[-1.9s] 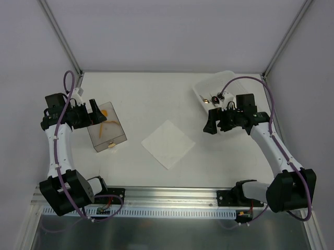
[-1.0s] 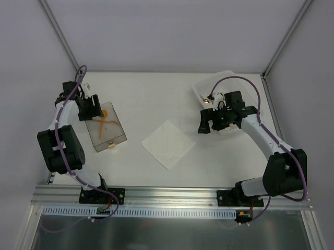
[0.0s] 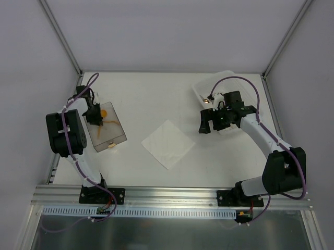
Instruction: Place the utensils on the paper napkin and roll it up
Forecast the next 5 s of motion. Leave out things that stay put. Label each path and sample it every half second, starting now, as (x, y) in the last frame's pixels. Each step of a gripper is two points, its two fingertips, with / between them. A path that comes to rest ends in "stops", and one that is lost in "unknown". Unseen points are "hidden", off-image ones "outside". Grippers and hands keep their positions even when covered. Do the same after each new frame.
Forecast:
orange spoon: (101, 121) (119, 99) (153, 110) (165, 130) (165, 136) stops
orange fork: (105, 122) (104, 121) (103, 120) (103, 120) (103, 120) (103, 120) (103, 120) (103, 120) (103, 120) (103, 120) (102, 116)
robot's left gripper: (100, 124)/(102, 124) (96, 100)/(97, 100) (159, 114)/(160, 114) (165, 134)/(166, 134) (165, 138)/(166, 138) (163, 139)/(168, 139) (157, 107)/(167, 109) (98, 94)/(103, 100) (104, 105)/(104, 113) (104, 111)/(103, 119) (104, 118)/(104, 122)

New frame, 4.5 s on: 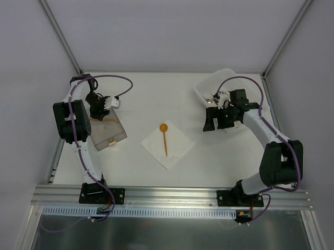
orange fork: (103, 120) (102, 116) (100, 111) (101, 72) (133, 92) (148, 101) (150, 102) (152, 104) (160, 112) (177, 139) (173, 139)
robot's left gripper: (104, 112)/(103, 120) (104, 118)/(104, 122) (104, 121)/(104, 122) (102, 73)/(103, 74) (137, 96)/(137, 96) (150, 99)/(150, 99) (152, 104)/(152, 104) (152, 104)/(153, 104) (144, 105)/(155, 102) (118, 92)/(134, 91) (116, 99)/(132, 98)
robot's right gripper: (204, 130)/(217, 128) (205, 130)/(218, 128) (203, 127)/(215, 125) (195, 111)/(208, 108) (175, 87)/(186, 87) (149, 100)/(157, 99) (149, 96)/(156, 96) (149, 100)/(153, 100) (157, 105)/(157, 105) (176, 137)/(176, 137) (172, 137)/(172, 137)

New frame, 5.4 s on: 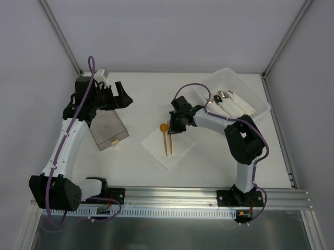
orange spoon: (164, 137) (164, 137) (164, 137) (164, 137) (164, 137) (164, 137) (165, 136) (165, 135) (166, 133) (166, 130) (166, 128)
orange fork: (170, 136) (170, 138) (170, 138) (170, 138) (170, 138) (170, 138) (170, 137) (171, 136) (171, 134) (171, 131) (171, 129)
white paper napkin: (168, 144) (168, 144) (168, 144) (168, 144) (168, 144) (168, 144) (168, 143) (168, 141) (168, 138) (168, 135) (167, 133)
robot's left gripper: (116, 102)/(132, 100) (115, 102)/(131, 100) (121, 100)/(136, 106) (162, 143)/(163, 154) (170, 160)/(168, 169) (168, 162)/(166, 171) (167, 162)/(166, 168) (169, 161)/(168, 162) (169, 151)/(169, 151) (170, 142)/(170, 143) (167, 137)/(168, 138)
robot's right gripper: (169, 133)/(169, 133) (168, 134)/(170, 135) (165, 131)/(172, 133) (191, 120)/(197, 122) (204, 121)/(210, 123) (205, 121)/(211, 123) (206, 121)/(212, 123) (206, 121)/(213, 123) (204, 122)/(210, 125) (198, 130)/(202, 131) (189, 137)/(190, 137)

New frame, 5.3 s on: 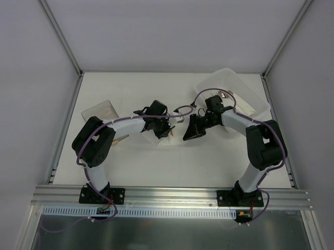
robot's right gripper: (183, 139)/(184, 139) (177, 144)/(177, 144) (177, 143)/(177, 143) (177, 142)/(177, 143) (177, 142)/(178, 142) (177, 142)/(178, 142) (177, 140)/(179, 140) (182, 131)/(191, 132) (183, 129)/(195, 131) (179, 127)/(187, 130) (179, 129)/(182, 131)

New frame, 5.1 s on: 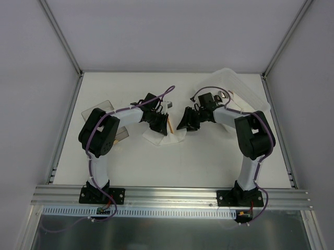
white paper napkin: (165, 131) (164, 131) (162, 131) (161, 131) stops
robot's left gripper: (165, 134)/(167, 134) (165, 134)/(167, 134) (165, 134)/(167, 134) (164, 133)/(165, 133) (153, 122)/(156, 122) (161, 115)/(164, 115) (166, 123)/(168, 123) (163, 130)/(164, 130) (161, 133)/(161, 133) stops
robot's right gripper: (177, 129)/(181, 131) (172, 130)/(175, 132) (169, 128)/(173, 132) (166, 129)/(170, 133) (164, 128)/(171, 133) (164, 129)/(170, 133) (162, 130)/(170, 134) (162, 130)/(170, 134) (161, 127)/(168, 130) (167, 120)/(170, 122) (173, 123)/(173, 123)

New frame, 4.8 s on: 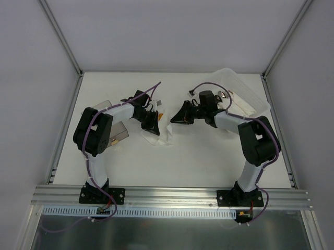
robot's left gripper: (159, 134)/(160, 134) (159, 134)/(160, 134) (159, 134)/(159, 134) (155, 126)/(156, 126) (160, 124)/(163, 124) (159, 133)/(160, 133) stops
robot's right gripper: (171, 120)/(171, 121) (171, 129)/(171, 129) (167, 134)/(167, 134) (167, 137)/(167, 137) (166, 137)/(167, 137) (166, 136)/(167, 137) (163, 130)/(163, 130) (162, 130)/(162, 130) (161, 130)/(161, 130) (160, 130)/(161, 130) (162, 136)/(162, 136)

